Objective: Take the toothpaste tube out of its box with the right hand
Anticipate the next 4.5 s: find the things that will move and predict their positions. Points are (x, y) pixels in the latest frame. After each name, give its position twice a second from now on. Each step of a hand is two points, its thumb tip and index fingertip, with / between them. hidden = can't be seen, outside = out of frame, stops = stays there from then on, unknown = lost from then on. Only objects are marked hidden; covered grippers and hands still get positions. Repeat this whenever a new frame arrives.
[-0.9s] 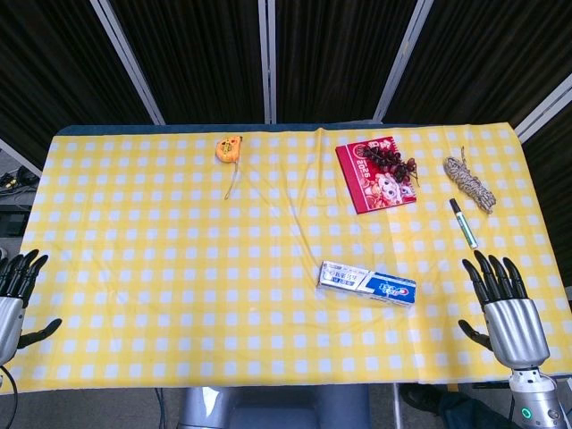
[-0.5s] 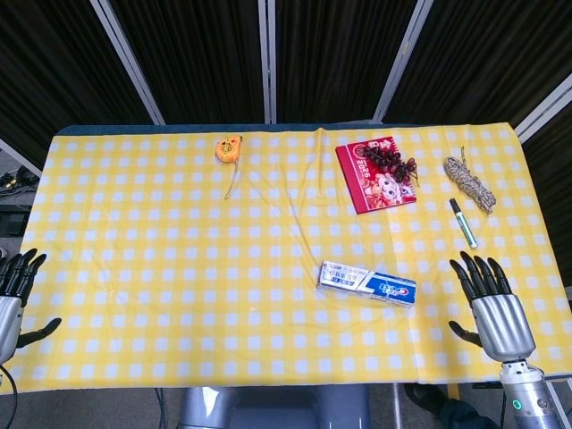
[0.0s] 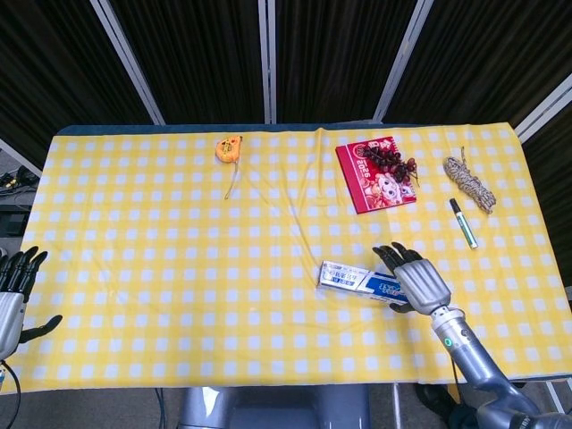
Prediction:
blue and white toothpaste box: (366, 283) (366, 283) (366, 283) (375, 263) (386, 224) (385, 207) (389, 210) (347, 260) (337, 282) (337, 290)
right robot hand: (391, 306)/(374, 248) (372, 302)/(357, 259) (371, 298)/(361, 265) (379, 278)/(361, 249) (388, 239)/(359, 224) (395, 225)/(357, 212) (395, 223)/(363, 206) (352, 275)/(327, 241) (375, 292)/(351, 245) (399, 295)/(375, 241)

